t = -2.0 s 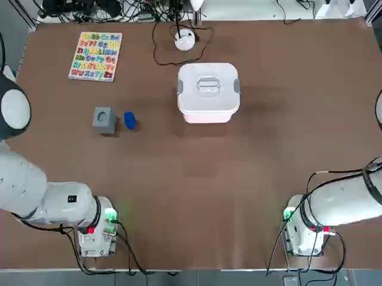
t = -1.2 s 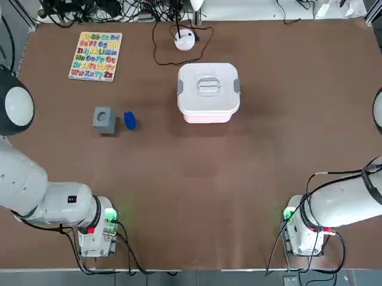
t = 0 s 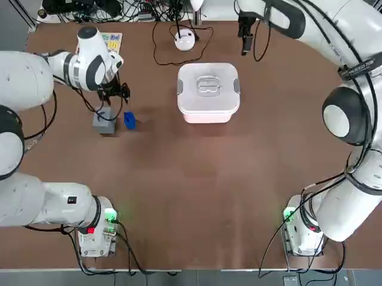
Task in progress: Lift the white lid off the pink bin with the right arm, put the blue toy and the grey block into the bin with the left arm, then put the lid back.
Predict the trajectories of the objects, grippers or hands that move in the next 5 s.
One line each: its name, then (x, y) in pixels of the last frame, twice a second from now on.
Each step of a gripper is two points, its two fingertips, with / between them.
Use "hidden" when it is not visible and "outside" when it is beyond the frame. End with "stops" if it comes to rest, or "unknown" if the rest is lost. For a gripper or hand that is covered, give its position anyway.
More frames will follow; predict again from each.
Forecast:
white lid: (209, 88) (209, 88) (209, 88) (209, 88) (209, 88) (209, 88) (217, 81) (232, 69) (256, 53) (274, 49) (275, 49)
blue toy: (130, 120) (130, 120) (130, 120) (129, 118) (126, 105) (119, 79) (120, 68) (133, 62) (163, 62) (193, 79) (199, 90)
left gripper: (110, 106)/(127, 104) (121, 120)/(137, 117) (122, 124)/(137, 122) (126, 121)/(134, 119) (121, 106)/(131, 105) (115, 79)/(124, 77) (116, 68)/(126, 66) (127, 62)/(139, 59) (158, 63)/(168, 60) (184, 77)/(195, 73) (167, 72)/(180, 67)
right gripper: (240, 37)/(244, 55) (223, 61)/(225, 76) (215, 73)/(216, 86) (212, 80)/(213, 90) (211, 83)/(211, 87) (209, 82)/(209, 85) (219, 73)/(219, 77) (234, 59)/(234, 63) (258, 42)/(259, 46) (275, 38)/(276, 42) (277, 38)/(277, 42)

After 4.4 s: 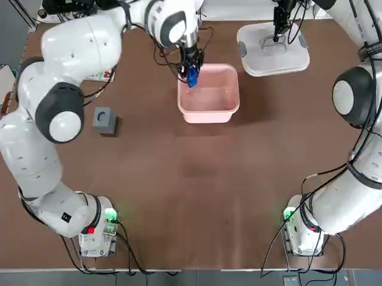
blue toy: (192, 77) (198, 88) (203, 99) (208, 108) stops
grey block: (104, 120) (104, 120) (104, 120) (104, 120) (104, 120) (104, 120) (104, 120) (104, 120) (111, 107) (123, 84) (147, 76)
left gripper: (187, 77)/(198, 74) (170, 73)/(183, 68) (154, 69)/(169, 62) (137, 70)/(153, 63) (117, 92)/(133, 88) (106, 112)/(121, 110) (102, 120)/(116, 118) (101, 120)/(111, 118) (110, 104)/(117, 102) (121, 78)/(128, 74) (145, 69)/(152, 65)

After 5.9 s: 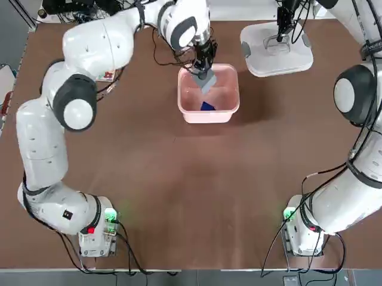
white lid: (276, 49) (274, 49) (259, 50) (238, 54) (226, 67) (214, 80) (211, 85) (210, 87) stops
grey block: (204, 79) (207, 95) (208, 95) (208, 95) hidden hidden hidden hidden hidden hidden hidden
left gripper: (202, 74)/(208, 70) (178, 54)/(189, 48) (145, 32)/(158, 24) outside outside outside outside outside outside outside outside
right gripper: (279, 38)/(279, 42) (276, 38)/(277, 42) (261, 40)/(262, 43) (240, 45)/(240, 49) (228, 59)/(228, 62) (215, 71)/(215, 75) (213, 77)/(213, 81) (211, 80)/(211, 84) stops

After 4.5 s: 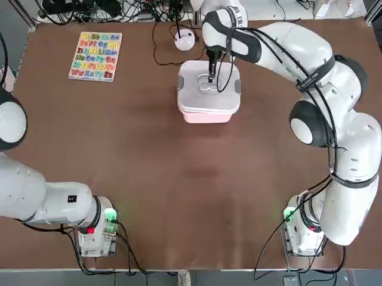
right gripper: (210, 79)/(210, 83) (209, 79)/(209, 83) (209, 79)/(209, 83) (209, 79)/(209, 84) (208, 77)/(209, 86) (208, 75)/(210, 88) (210, 74)/(211, 89) (219, 59)/(221, 75) (235, 38)/(245, 51) (269, 19)/(289, 27) (309, 7)/(333, 11)

